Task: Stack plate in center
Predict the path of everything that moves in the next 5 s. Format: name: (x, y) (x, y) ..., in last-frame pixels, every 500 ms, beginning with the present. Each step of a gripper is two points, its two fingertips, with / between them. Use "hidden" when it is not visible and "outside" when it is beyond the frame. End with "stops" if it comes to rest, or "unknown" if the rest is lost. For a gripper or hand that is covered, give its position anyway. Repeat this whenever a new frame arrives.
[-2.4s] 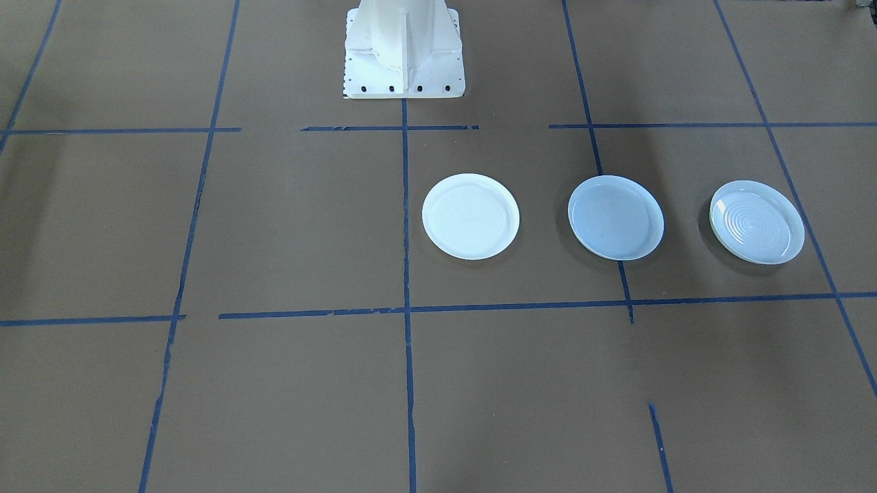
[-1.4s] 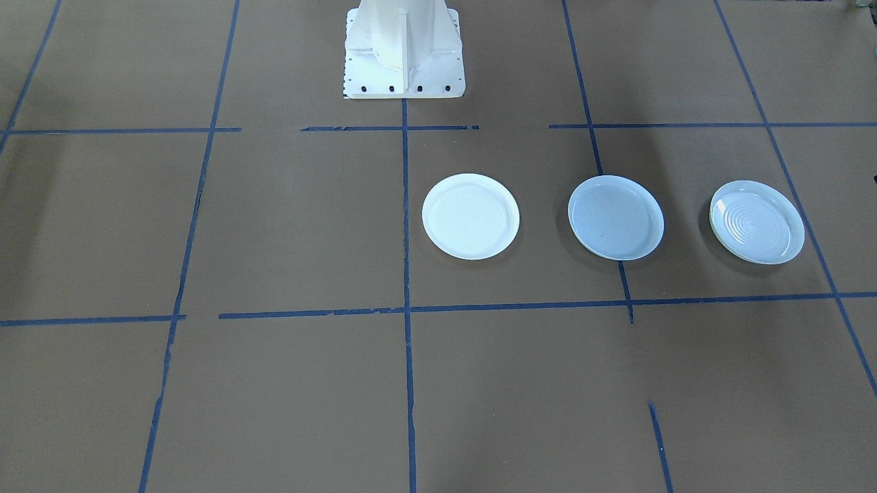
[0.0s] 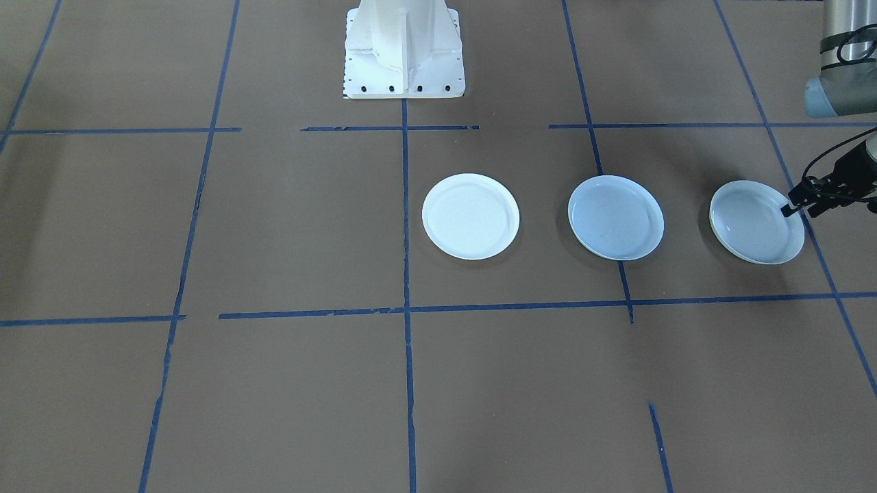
light blue plate: (756, 222) (753, 217) (738, 210) (723, 203) (679, 208) (635, 214) (615, 216) stops
white plate: (470, 216) (470, 216) (470, 216) (470, 216) (470, 216) (470, 216) (470, 216) (470, 216) (470, 216) (468, 215) (491, 213)
black gripper: (784, 212)/(810, 214) (786, 212)/(793, 214) (775, 204)/(780, 206) (761, 196)/(767, 197) (712, 196)/(726, 198) (663, 197)/(684, 199) (608, 200)/(635, 201) (548, 205)/(580, 203) (497, 209)/(530, 205) (502, 204)/(517, 204) (529, 201)/(535, 202)

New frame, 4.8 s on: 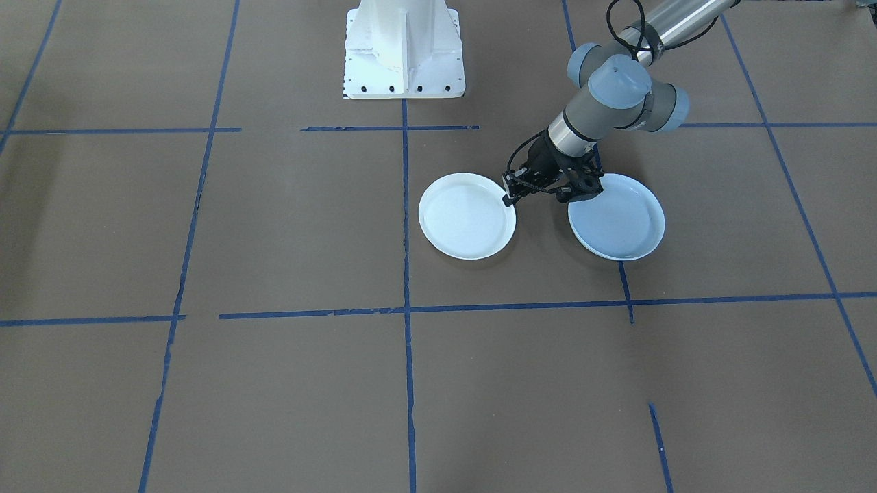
white plate: (467, 215) (516, 212) (565, 209) (614, 206) (616, 214) stops
black gripper: (504, 201)/(510, 203) (555, 201)/(561, 202) (606, 200)/(612, 202) (656, 200)/(662, 201) (659, 204)/(676, 208) (720, 200)/(734, 203) (786, 195)/(795, 198) (839, 192)/(844, 193) outside outside outside

